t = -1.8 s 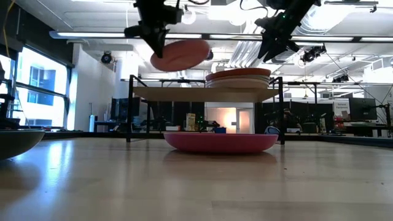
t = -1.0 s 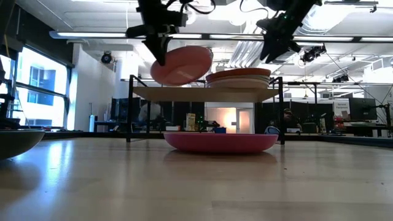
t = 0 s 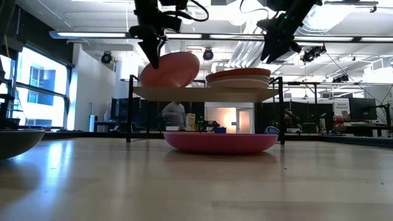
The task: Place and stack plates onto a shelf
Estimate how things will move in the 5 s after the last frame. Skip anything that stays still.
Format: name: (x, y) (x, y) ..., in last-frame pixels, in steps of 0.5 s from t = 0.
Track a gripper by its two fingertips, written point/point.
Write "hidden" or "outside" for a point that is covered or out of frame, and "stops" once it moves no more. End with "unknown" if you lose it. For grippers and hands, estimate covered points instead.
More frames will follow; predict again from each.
salmon plate: (170, 71) (172, 77) (174, 82) stops
dark green plate: (12, 144) (12, 144) (12, 144) (12, 144) (12, 144) (12, 144) (12, 144) (13, 144) (14, 146) (28, 122) (53, 92)
robot's left gripper: (156, 69)/(156, 69) (156, 69)/(154, 69) (129, 61)/(128, 59) (89, 65)/(85, 61) (36, 75)/(27, 72) (4, 94)/outside outside outside outside outside (50, 91)/(50, 91)
robot's right gripper: (262, 61)/(266, 63) (262, 61)/(266, 63) (265, 62)/(269, 65) (269, 63)/(273, 66) (274, 58)/(277, 62) (275, 51)/(279, 56) stops

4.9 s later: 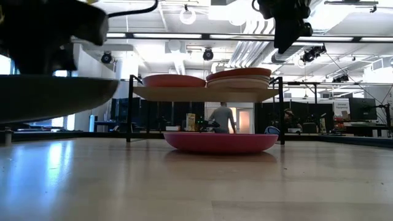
dark green plate: (42, 97) (97, 74) (152, 52) (173, 48) (175, 62) (175, 73) (174, 78) stops
robot's left gripper: (35, 98)/(35, 98) (112, 66)/(112, 66) (150, 52)/(150, 52) (151, 46)/(151, 46) (154, 61)/(154, 61) (154, 74)/(154, 74) (152, 75)/(153, 74) (149, 71)/(153, 70) (147, 50)/(150, 48) (134, 37)/(135, 33) (125, 15)/(125, 10)
robot's right gripper: (277, 49)/(280, 53) (280, 51)/(283, 55) (279, 56)/(283, 59) (276, 60)/(281, 63) (273, 63)/(277, 66) (273, 64)/(277, 66) (273, 64)/(277, 66) (273, 64)/(277, 66) (276, 61)/(281, 64) (284, 55)/(290, 59) (285, 76)/(294, 81)

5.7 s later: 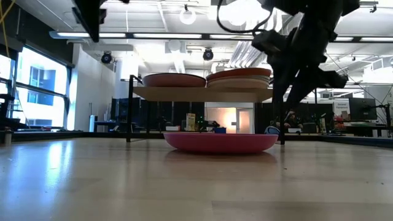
pink plate: (221, 142) (221, 142) (221, 143) (223, 143) (217, 132) (204, 95) (194, 59) (188, 43) (181, 38) (177, 51) (178, 65)
robot's left gripper: (98, 41)/(98, 37) (109, 50)/(110, 45) (123, 43)/(124, 37) (124, 44)/(125, 38) (125, 44)/(124, 38) (127, 43)/(121, 40) (134, 46)/(130, 45) (139, 50)/(136, 50) (146, 54)/(147, 54) (150, 46)/(153, 46) (149, 47)/(151, 46)
robot's right gripper: (275, 105)/(284, 110) (271, 124)/(281, 127) (267, 143)/(277, 145) (269, 146)/(270, 146) (256, 123)/(256, 123) (238, 85)/(238, 85) (227, 57)/(227, 57) (220, 48)/(220, 48) (205, 35)/(205, 35) (197, 58)/(197, 58) (196, 65)/(196, 65)

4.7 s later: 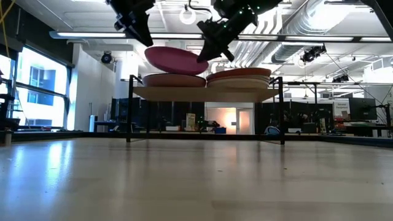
pink plate: (176, 61) (179, 68) (177, 70) (176, 74) (175, 77) stops
robot's right gripper: (198, 61)/(198, 61) (195, 64)/(195, 64) (194, 67)/(194, 67) (194, 68)/(194, 68) (192, 73)/(192, 73) (193, 73)/(193, 73) (193, 73)/(193, 74) (189, 70)/(190, 70) (191, 62)/(196, 66) (225, 48)/(229, 53) (268, 31)/(270, 38)

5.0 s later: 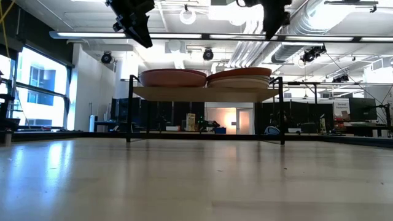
light grey plate: hidden hidden hidden hidden hidden hidden hidden (387, 139) (365, 141) (334, 133) (272, 99)
robot's left gripper: (149, 47)/(151, 47) (154, 45)/(156, 43) (156, 34)/(158, 30) (155, 23)/(156, 17) (154, 21)/(155, 15) (155, 23)/(156, 18) (155, 26)/(157, 22) (156, 27)/(157, 23) (156, 27)/(157, 23) (154, 28)/(155, 23) (154, 35)/(156, 28)
robot's right gripper: (265, 33)/(267, 40) (295, 6)/(296, 15) (349, 18)/(346, 26) outside outside outside outside outside outside (342, 99)/(342, 99) (287, 80)/(287, 80)

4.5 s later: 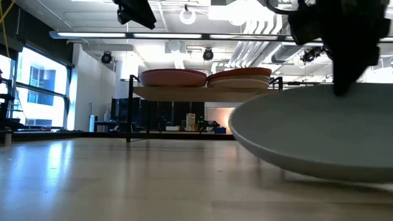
light grey plate: (332, 133) (268, 97) (216, 66) (211, 56) (209, 52) (207, 52) (206, 54) (198, 57) (191, 60) (184, 64) (178, 68)
robot's left gripper: (154, 28)/(155, 23) (154, 35)/(156, 28) (156, 42)/(161, 33) (165, 38)/(170, 30) (173, 52)/(180, 45) (181, 55)/(185, 50) (181, 55)/(181, 54) (180, 55)/(180, 55) (171, 54)/(171, 54) (162, 50)/(163, 50) (156, 63)/(157, 62)
robot's right gripper: (339, 97)/(339, 97) (284, 80)/(284, 80) (249, 60)/(249, 60) (239, 52)/(239, 52) (237, 49)/(237, 49) (236, 48)/(236, 48) (234, 47)/(234, 47) (228, 43)/(233, 47) (229, 32)/(235, 38) (234, 37)/(239, 42) (236, 39)/(241, 43)

